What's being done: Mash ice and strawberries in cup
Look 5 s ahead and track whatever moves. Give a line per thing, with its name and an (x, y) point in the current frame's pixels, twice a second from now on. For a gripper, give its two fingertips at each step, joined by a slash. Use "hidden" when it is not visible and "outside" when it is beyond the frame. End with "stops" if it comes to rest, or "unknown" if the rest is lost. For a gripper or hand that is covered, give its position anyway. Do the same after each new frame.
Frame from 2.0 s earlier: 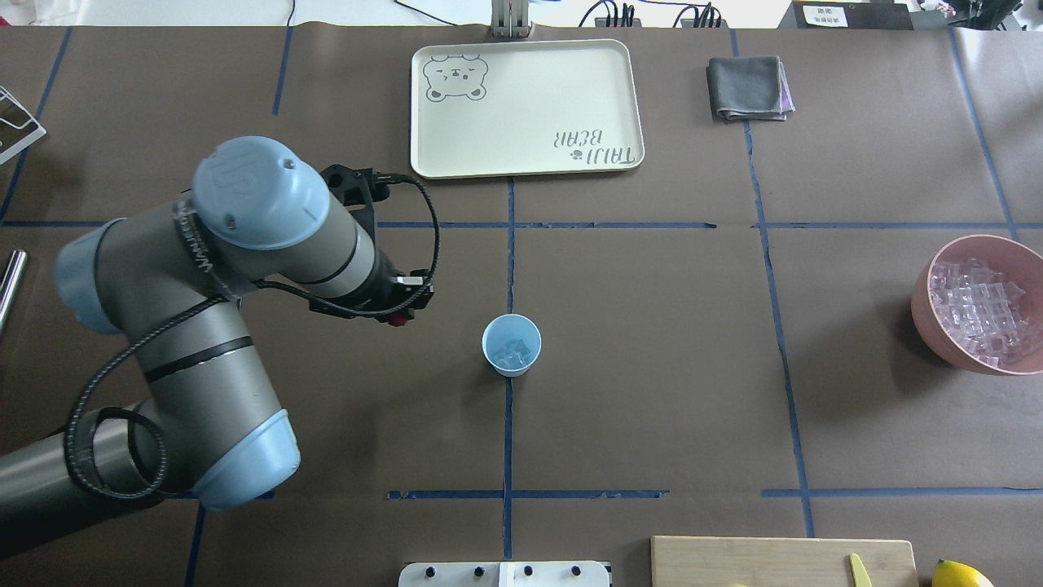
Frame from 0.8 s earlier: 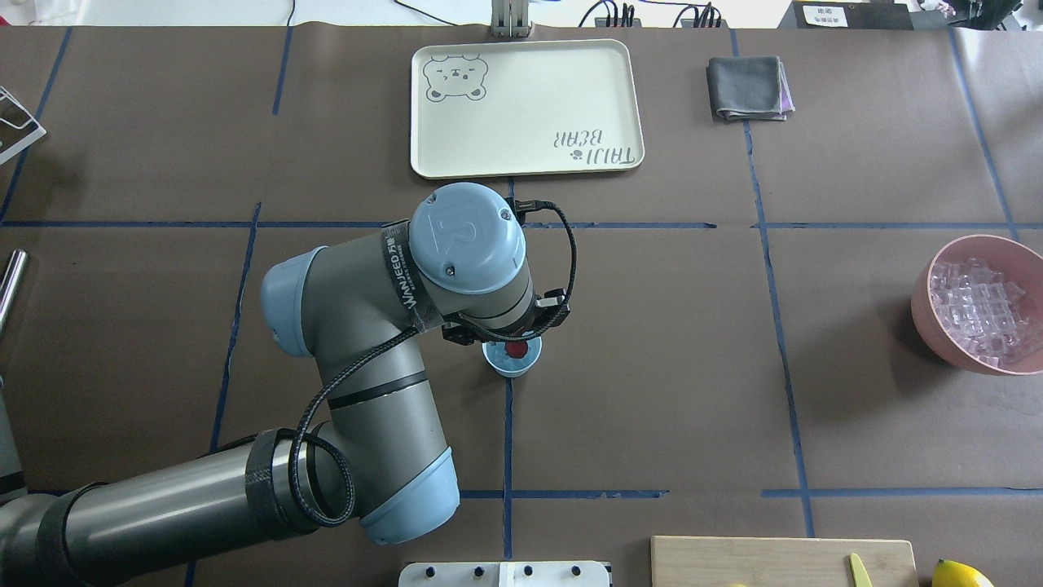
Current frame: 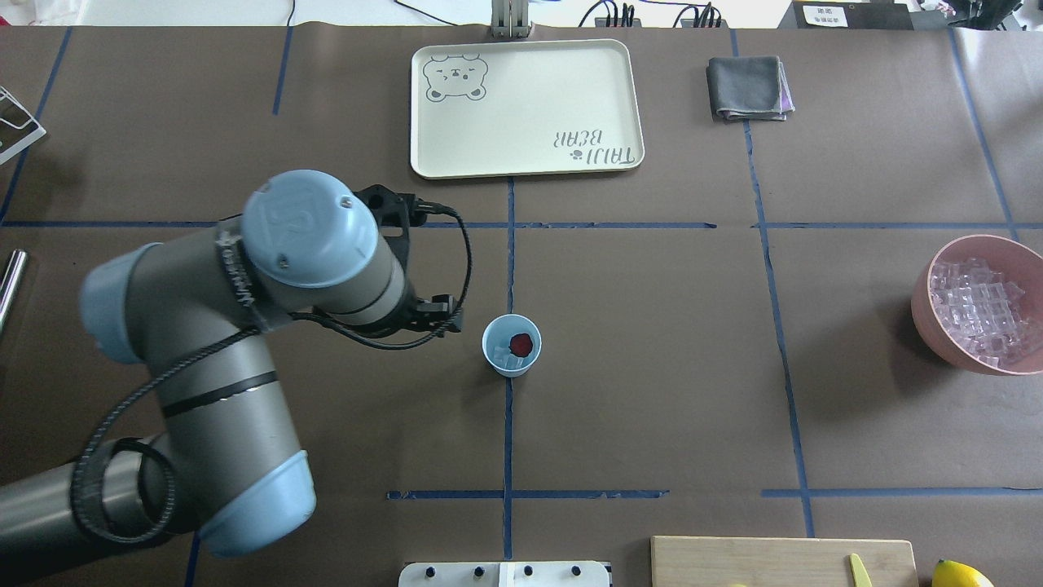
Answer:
steel muddler with black tip: (3, 308) (3, 308) (3, 308) (3, 308) (3, 308) (3, 308) (3, 308) (3, 308) (3, 305) (7, 299) (57, 246)
robot's left gripper: (363, 325)/(434, 328) (140, 264)/(212, 283) outside outside outside outside/(16, 284) outside/(36, 289) outside/(39, 291) (8, 286)/(24, 290) (14, 276)/(30, 280) (71, 214)/(85, 221)

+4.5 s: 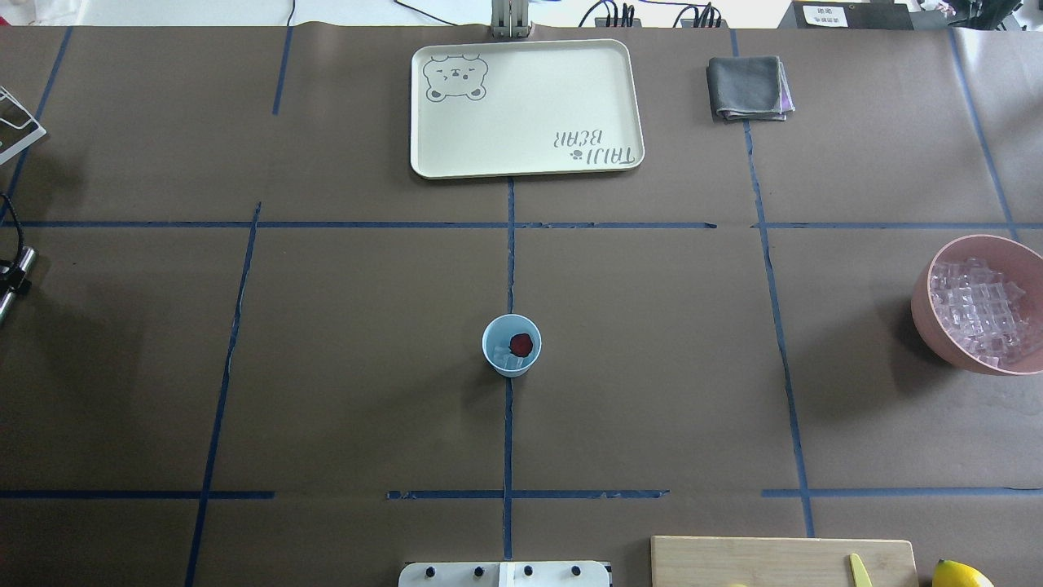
steel muddler with black tip: (3, 303) (53, 251) (119, 190) (171, 167) (392, 224) (493, 275) (542, 299) (536, 290) (525, 300) stops
robot's left gripper: (12, 278)/(29, 282) (64, 221)/(78, 228) (134, 158)/(147, 167) (259, 132)/(270, 143) (425, 185)/(436, 199) (515, 261)/(526, 278) (555, 267)/(566, 285) (547, 249)/(557, 270) (533, 261)/(542, 282) (530, 282)/(539, 302) (535, 265)/(546, 285)

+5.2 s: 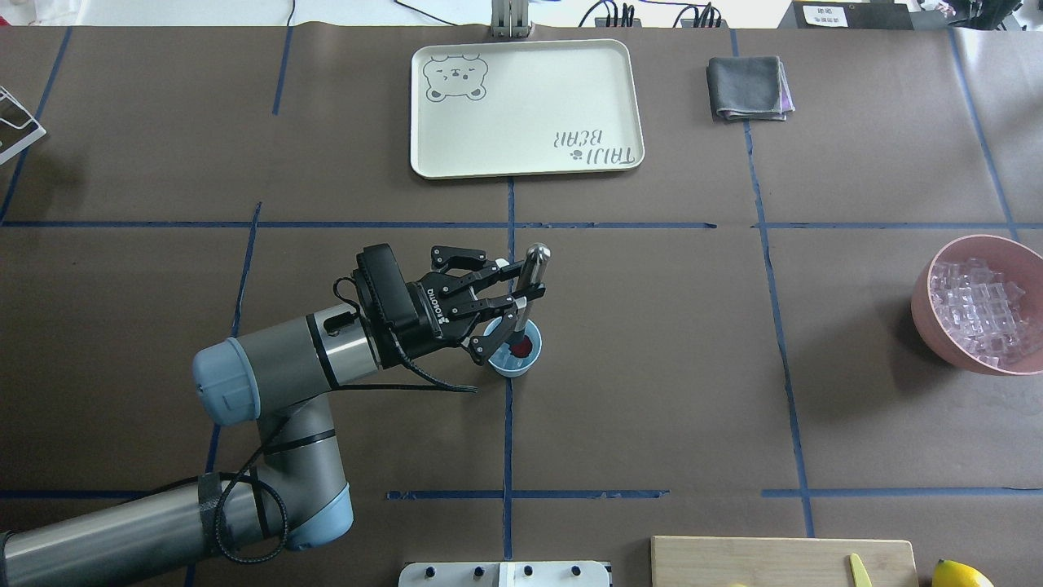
steel muddler with black tip: (523, 298) (499, 269) (425, 244) (290, 260) (202, 263) hidden hidden hidden (2, 310) stops
robot's left gripper: (539, 253)/(550, 274) (539, 225)/(552, 245) (439, 212)/(452, 229) (274, 228)/(288, 241) (102, 230)/(121, 239) outside/(12, 256) outside outside outside/(20, 285) outside/(22, 285) outside

